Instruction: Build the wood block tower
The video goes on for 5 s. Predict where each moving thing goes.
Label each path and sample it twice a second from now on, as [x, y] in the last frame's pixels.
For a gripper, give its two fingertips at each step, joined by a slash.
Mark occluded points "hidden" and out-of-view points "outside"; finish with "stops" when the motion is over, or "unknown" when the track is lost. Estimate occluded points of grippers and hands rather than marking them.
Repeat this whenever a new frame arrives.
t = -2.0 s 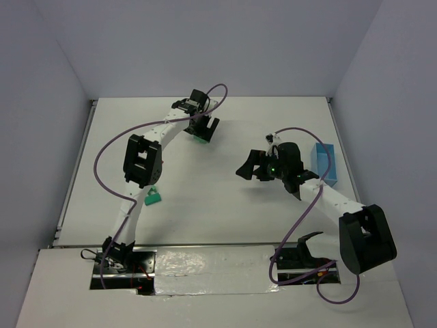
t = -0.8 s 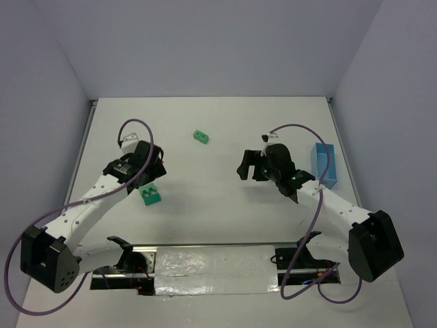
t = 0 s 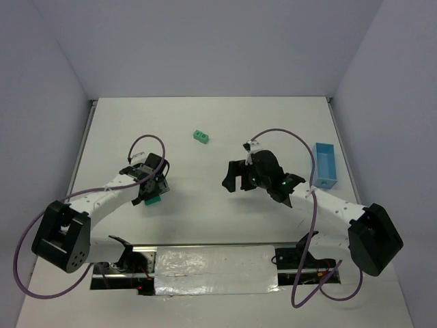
green rectangular block: [153, 200] [153, 200] [153, 200] hidden hidden hidden [201, 133] stops
left gripper: [139, 204]/[166, 193] [140, 204]/[165, 195] [149, 196]/[168, 191] [180, 155]/[195, 156] [196, 122]/[209, 128] [195, 128]/[207, 134] [195, 131]/[206, 137] stops
right gripper: [223, 186]/[242, 189] [223, 187]/[242, 191] [226, 185]/[245, 189] [241, 177]/[259, 183] [239, 179]/[258, 185] [238, 180]/[257, 186] stops

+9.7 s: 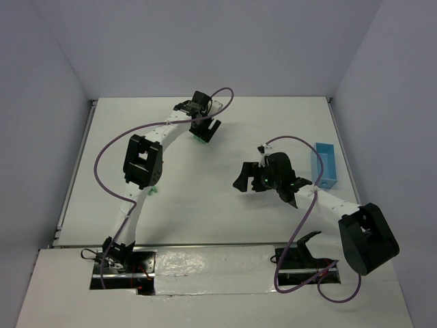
left gripper: [193, 133]/[208, 143] [193, 132]/[208, 141] [195, 130]/[210, 139] [198, 128]/[212, 135] [198, 127]/[211, 134] [197, 127]/[210, 133] [197, 127]/[211, 133] [196, 129]/[210, 136] stops

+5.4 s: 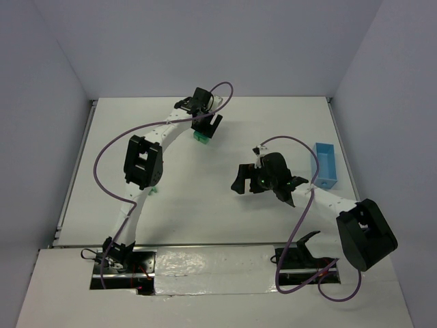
green notched block: [147, 191] [147, 191] [147, 191] [147, 191] [147, 191] [147, 191] [147, 191] [147, 191] [148, 191] [150, 191] [179, 186]
left gripper: [195, 130]/[210, 138] [192, 133]/[208, 142] [191, 133]/[207, 142] [192, 134]/[206, 141] [192, 134]/[206, 141] [190, 128]/[207, 136] [172, 144]/[193, 146] [140, 185]/[167, 176] [128, 197]/[157, 184] [137, 196]/[159, 186] [173, 184]/[187, 190]
right gripper: [231, 188]/[250, 191] [230, 188]/[249, 191] [230, 188]/[249, 191] [230, 189]/[249, 191] [230, 189]/[249, 191] [230, 189]/[249, 191] [230, 189]/[249, 191] [230, 189]/[249, 191] [228, 191]/[247, 193] [227, 191]/[246, 193] [225, 172]/[251, 181]

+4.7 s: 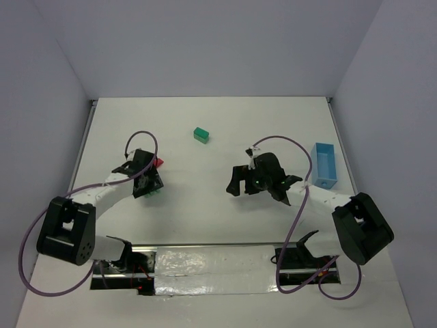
green notched block: [151, 191] [190, 185] [197, 189] [200, 190] [212, 177] [212, 141] [203, 116] [201, 119] [201, 124] [200, 129] [201, 129]
left gripper: [140, 196]/[160, 187] [185, 180]/[198, 191] [195, 183]/[206, 198] [198, 184]/[209, 201] [193, 179]/[208, 195] [173, 168]/[183, 186] [144, 160]/[152, 174] [142, 154]/[149, 174] [145, 153]/[152, 176] [147, 153]/[153, 178] [148, 153]/[155, 179]
right gripper: [227, 191]/[245, 193] [223, 168]/[249, 177] [209, 188]/[220, 184] [201, 197]/[205, 186] [212, 184]/[218, 172] [213, 149]/[217, 135] [205, 123]/[202, 108] [204, 125]/[198, 109] [204, 130]/[197, 115] [204, 133]/[196, 119] [204, 133]/[196, 119]

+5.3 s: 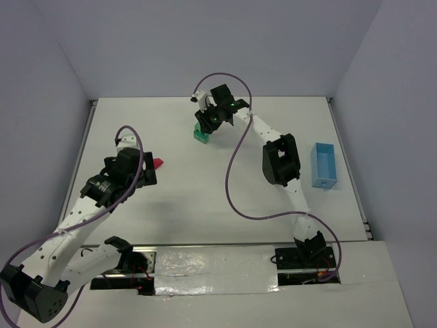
left gripper: [150, 154]/[156, 180] [150, 154]/[156, 180] [151, 154]/[157, 181] [152, 154]/[158, 181] [152, 154]/[158, 182] [153, 155]/[159, 182] [153, 155]/[159, 182] [154, 155]/[160, 182] [154, 156]/[160, 181] [148, 170]/[168, 167] [141, 174]/[165, 161]
right gripper: [205, 133]/[197, 118] [205, 133]/[197, 118] [205, 133]/[197, 118] [205, 133]/[197, 118] [205, 133]/[197, 118] [205, 133]/[197, 118] [205, 134]/[195, 119] [205, 136]/[193, 120] [208, 134]/[197, 115] [217, 169]/[236, 167] [219, 177]/[244, 178]

